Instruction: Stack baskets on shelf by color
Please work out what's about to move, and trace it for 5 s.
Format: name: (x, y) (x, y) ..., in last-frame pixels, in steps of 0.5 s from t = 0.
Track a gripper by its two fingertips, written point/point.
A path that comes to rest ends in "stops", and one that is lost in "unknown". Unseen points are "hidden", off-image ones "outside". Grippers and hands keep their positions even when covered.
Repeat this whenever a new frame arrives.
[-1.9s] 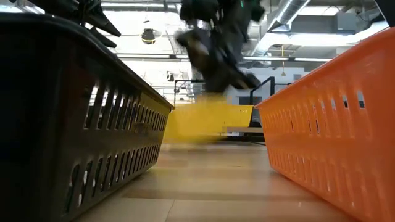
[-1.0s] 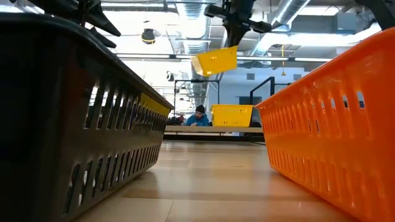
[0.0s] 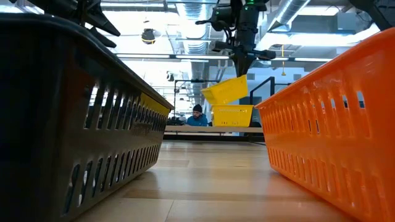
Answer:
yellow plastic basket: (226, 91) (227, 91) (225, 94) (226, 96) (226, 97) (225, 103) (224, 105) (220, 112) stops
yellow plastic basket: (232, 115) (232, 115) (228, 115) (227, 115) (227, 115) (226, 115) (224, 115) (220, 115) stops
robot's left gripper: (118, 38)/(121, 28) (118, 38)/(121, 28) (118, 38)/(121, 28) (118, 38)/(121, 28) (118, 38)/(121, 28) (118, 38)/(121, 28) (118, 38)/(121, 28) (118, 38)/(121, 28) (107, 52)/(112, 44) (73, 74)/(77, 72) (72, 76)/(78, 75)
robot's right gripper: (239, 81)/(239, 81) (239, 81)/(239, 81) (238, 87)/(238, 87) (238, 87)/(238, 87) (235, 86)/(239, 87) (235, 86)/(238, 87) (237, 86)/(237, 86) (238, 101)/(238, 101) (238, 32)/(238, 32) outside outside

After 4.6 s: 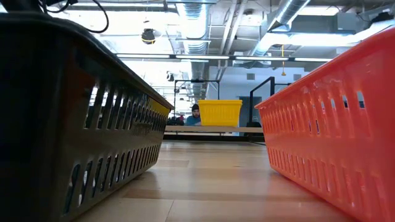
black plastic basket: hidden hidden hidden hidden hidden hidden hidden (100, 18) (135, 40) (170, 63) (176, 88)
robot's left gripper: (74, 73)/(77, 72) (70, 80)/(79, 79) (69, 93)/(83, 92) (75, 111)/(87, 110) (78, 116)/(82, 116) (67, 101)/(67, 101) (64, 33)/(64, 33) (91, 4)/(91, 4) (157, 29)/(157, 29) (155, 53)/(155, 53) (155, 75)/(155, 75)

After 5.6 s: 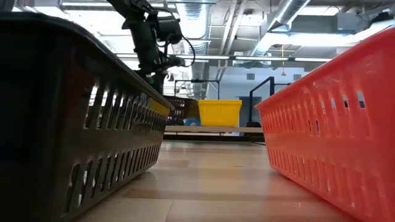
yellow plastic basket: (220, 112) (226, 112) (231, 112) (235, 112) (239, 112) stops
yellow plastic basket: (220, 115) (226, 115) (231, 115) (235, 115) (239, 115) stops
black plastic basket: (179, 107) (181, 106) (185, 105) (192, 106) (197, 109) (196, 115) stops
robot's left gripper: (163, 90)/(163, 90) (164, 89)/(164, 89) (168, 101)/(168, 101) (180, 102)/(180, 102) (180, 96)/(180, 96) (177, 95)/(182, 93) (169, 45)/(173, 41) outside outside outside outside

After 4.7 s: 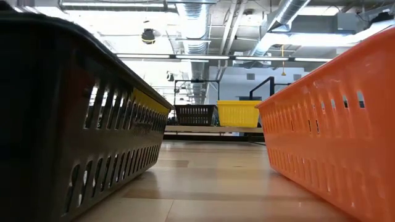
black plastic basket: (74, 120) (74, 120) (74, 120) (103, 118) (108, 117) stops
yellow plastic basket: hidden hidden hidden (62, 76) (132, 16) (160, 12) (176, 24) (189, 32) (195, 27) (200, 23) (212, 26)
robot's left gripper: outside outside outside (13, 65)/(13, 65) outside (146, 14)/(146, 14) (167, 31)/(167, 31) (170, 21)/(170, 21) (173, 8)/(173, 8) outside outside
robot's right gripper: outside outside outside outside outside outside (214, 9)/(219, 15) (205, 19)/(211, 24) (211, 27)/(212, 28) (212, 26)/(212, 26) (229, 35)/(229, 35)

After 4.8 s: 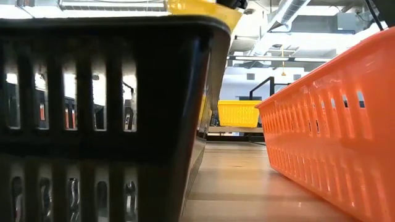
yellow plastic basket: (204, 20) (223, 36) (236, 55) (238, 77) (238, 85) (237, 89) (239, 96) (239, 99) (240, 104) (241, 109) (241, 109)
robot's right gripper: (217, 28)/(217, 28) (234, 44)/(234, 44) (236, 59)/(236, 59) (236, 86)/(236, 86) (239, 87)/(239, 87) (240, 89)/(240, 89) (243, 99)/(243, 99) (243, 99)/(244, 99) (245, 99)/(245, 99) (246, 89)/(246, 89) (233, 76)/(234, 78)

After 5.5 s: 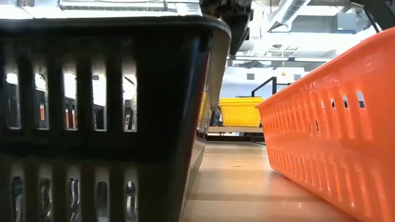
robot's left gripper: outside (64, 32)/(68, 26) (49, 75)/(57, 73) (53, 82)/(48, 78) (60, 88)/(53, 87) (59, 99)/(51, 99) (61, 104)/(55, 105) (61, 105)/(56, 105) (62, 106)/(58, 105) (62, 106)/(57, 103) (64, 107)/(61, 105)
robot's right gripper: (234, 52)/(234, 54) (244, 17)/(246, 21) outside outside outside stops

